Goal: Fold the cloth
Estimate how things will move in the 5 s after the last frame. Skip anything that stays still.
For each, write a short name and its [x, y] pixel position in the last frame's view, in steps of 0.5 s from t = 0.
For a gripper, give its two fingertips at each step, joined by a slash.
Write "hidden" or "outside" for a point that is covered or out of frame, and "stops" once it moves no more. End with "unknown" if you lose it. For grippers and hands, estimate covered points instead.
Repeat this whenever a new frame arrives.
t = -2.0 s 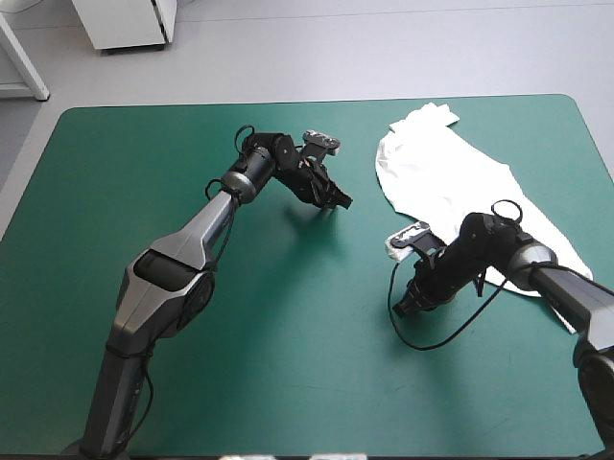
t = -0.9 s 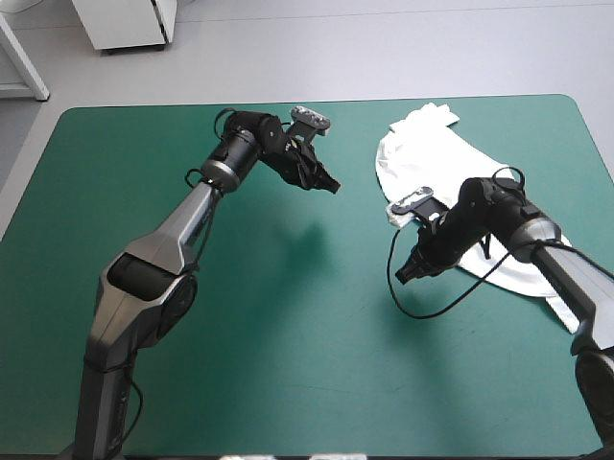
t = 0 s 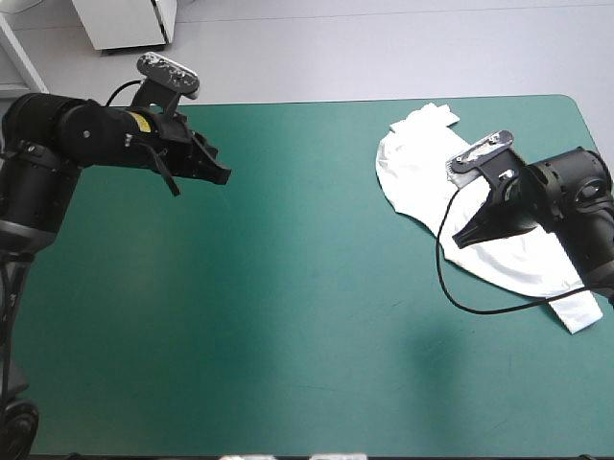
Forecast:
white T-shirt: [475, 207] [475, 207] [475, 207] [475, 207] [464, 206] [439, 214] [396, 235] [353, 255] [338, 263] stops
left gripper: [201, 149]/[215, 156] [189, 152]/[208, 163] [188, 152]/[208, 163] [193, 154]/[212, 165] [178, 150]/[197, 161] [167, 147]/[186, 157] [161, 146]/[181, 156] [155, 144]/[176, 154] [140, 153]/[161, 163] [186, 186]/[205, 197] [228, 189]/[251, 201]
right gripper: [478, 223]/[492, 215] [468, 198]/[487, 191] [470, 186]/[489, 181] [462, 198]/[481, 194] [448, 201]/[458, 198] [419, 213]/[424, 211] [370, 237]/[375, 234] [321, 260]/[326, 257] [324, 239]/[339, 231] [405, 250]/[427, 238] [419, 267]/[443, 254]

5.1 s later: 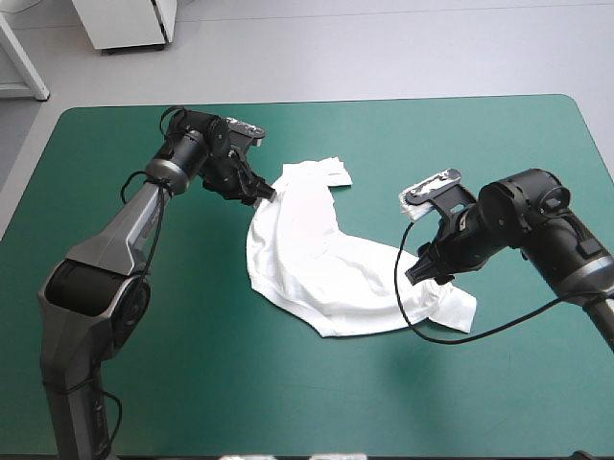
white T-shirt: [338, 263] [338, 263] [338, 263] [338, 263] [338, 263] [338, 261] [337, 240] [318, 197] [307, 157] [319, 172] [317, 216]
left gripper: [233, 189]/[256, 201] [240, 197]/[263, 209] [248, 206]/[271, 217] [255, 213]/[271, 221] [262, 219]/[269, 222] [264, 218]/[269, 221] [249, 179]/[254, 182] [167, 98]/[173, 104] [104, 46]/[109, 56] outside [91, 8]/[97, 16]
right gripper: [420, 269]/[444, 256] [411, 290]/[427, 270] [403, 310]/[410, 285] [393, 329]/[395, 302] [383, 340]/[384, 318] [379, 321]/[380, 315] [396, 254]/[398, 248] [455, 116]/[459, 108] [509, 32]/[514, 22] outside [538, 10]/[544, 3]

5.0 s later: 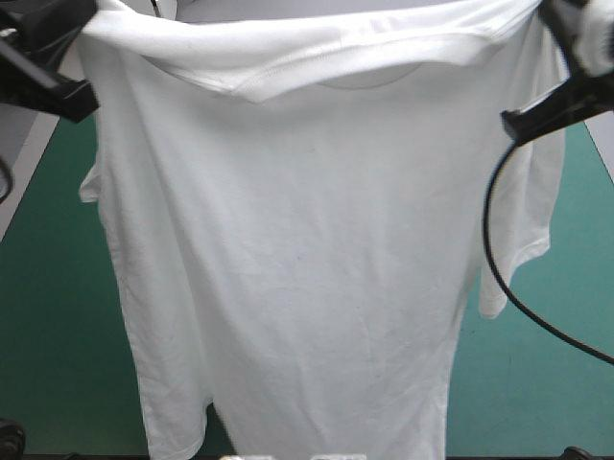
white T-shirt: [317, 215] [321, 252] [329, 262] [339, 255] [345, 267] [344, 288] stops
left gripper: [88, 6]/[94, 14] [168, 63]/[174, 69] [209, 85]/[215, 90] [226, 85]/[231, 89] [237, 109]/[251, 114] [228, 166]/[254, 174] [202, 227]/[229, 239] [195, 282]/[222, 296] [200, 332]/[226, 346] [208, 366]/[227, 378] [220, 372]/[224, 375]
right gripper: [540, 9]/[546, 1] [467, 63]/[472, 57] [444, 85]/[449, 80] [454, 87]/[458, 83] [455, 112]/[466, 107] [450, 172]/[471, 164] [449, 239]/[474, 228] [452, 272]/[477, 260] [456, 284]/[482, 271] [462, 316]/[485, 300] [459, 386]/[475, 361]

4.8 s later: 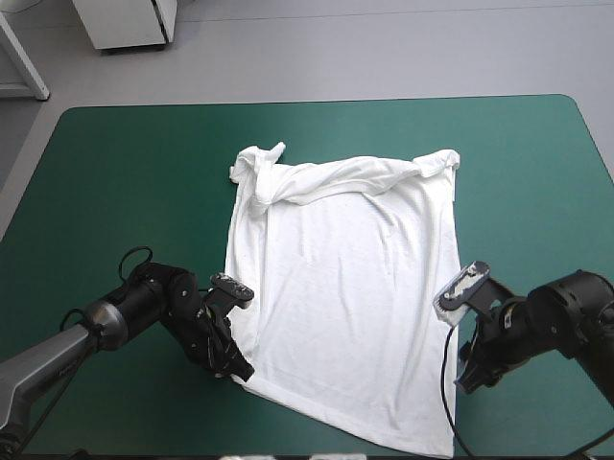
white T-shirt: [344, 288] [344, 288] [344, 288] [344, 288] [344, 286] [327, 240] [305, 176] [313, 164] [310, 136] [297, 95] [308, 84]
left gripper: [220, 372]/[224, 375] [220, 372]/[224, 375] [220, 372]/[224, 375] [220, 372]/[224, 375] [222, 364]/[227, 367] [201, 266]/[206, 270] [140, 110]/[145, 117] [77, 33]/[82, 37] outside outside outside
right gripper: [462, 366]/[484, 345] [453, 416]/[461, 385] [452, 446]/[452, 416] [439, 446]/[439, 430] [427, 430]/[427, 423] [426, 309]/[428, 302] [437, 172]/[442, 163] outside outside outside outside

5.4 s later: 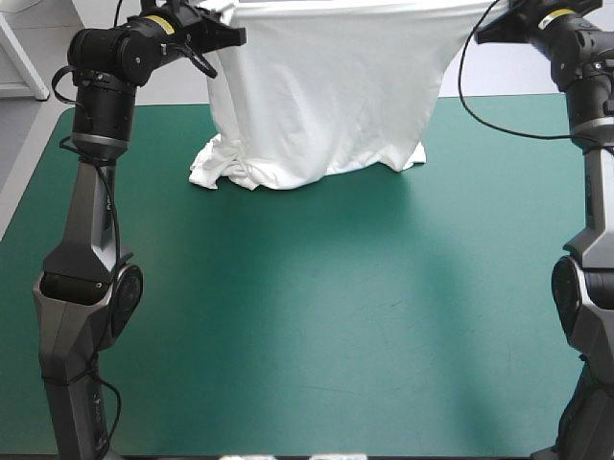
white T-shirt: [326, 89] [324, 142] [320, 195] [319, 233] [318, 257] stops
left gripper: [217, 15]/[222, 20] [220, 116]/[226, 118] [203, 248]/[209, 250] [196, 320]/[201, 322] [181, 364]/[195, 368] [164, 348]/[193, 354] [163, 368]/[191, 378] [170, 377]/[196, 389] [186, 376]/[199, 382] [192, 377]/[197, 380] [192, 378]/[197, 379]
right gripper: [502, 9]/[507, 5] [486, 124]/[491, 120] [479, 244]/[484, 240] [477, 321]/[482, 317] [474, 369]/[485, 364] [471, 357]/[494, 346] [474, 349]/[499, 338] [479, 347]/[504, 335] [479, 350]/[504, 339] [472, 352]/[497, 340] [466, 354]/[489, 342]

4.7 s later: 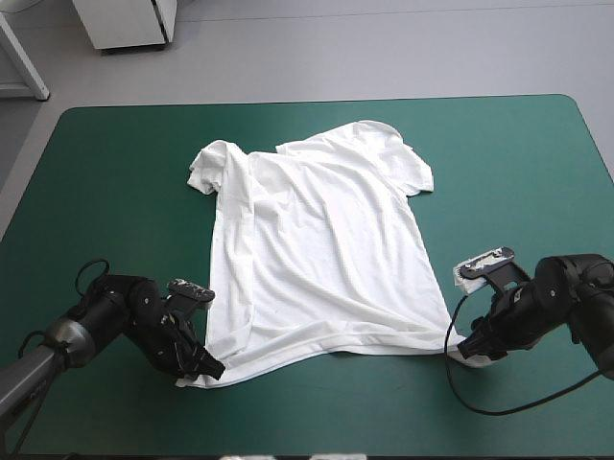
white T-shirt: [317, 254] [317, 254] [317, 254] [317, 249] [313, 211] [309, 151] [329, 142] [340, 128] [324, 92] [306, 103] [315, 147]
left gripper: [192, 378]/[197, 379] [192, 378]/[197, 379] [192, 378]/[197, 379] [187, 352]/[192, 355] [150, 251]/[155, 256] [65, 113]/[72, 120] outside outside outside [168, 55]/[173, 59] [166, 188]/[171, 191]
right gripper: [470, 352]/[494, 339] [464, 354]/[487, 343] [464, 361]/[477, 355] [465, 338]/[470, 335] [486, 229]/[491, 224] [545, 93]/[551, 85] outside outside outside [480, 75]/[485, 71] [503, 152]/[508, 148]

